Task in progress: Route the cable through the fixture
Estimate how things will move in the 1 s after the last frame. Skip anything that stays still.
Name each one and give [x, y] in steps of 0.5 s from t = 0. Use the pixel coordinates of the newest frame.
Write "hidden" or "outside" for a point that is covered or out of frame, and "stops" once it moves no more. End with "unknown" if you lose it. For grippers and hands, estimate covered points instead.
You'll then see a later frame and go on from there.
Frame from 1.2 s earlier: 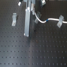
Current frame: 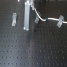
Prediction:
white cable with blue tape: [46, 20] [45, 19] [45, 19]

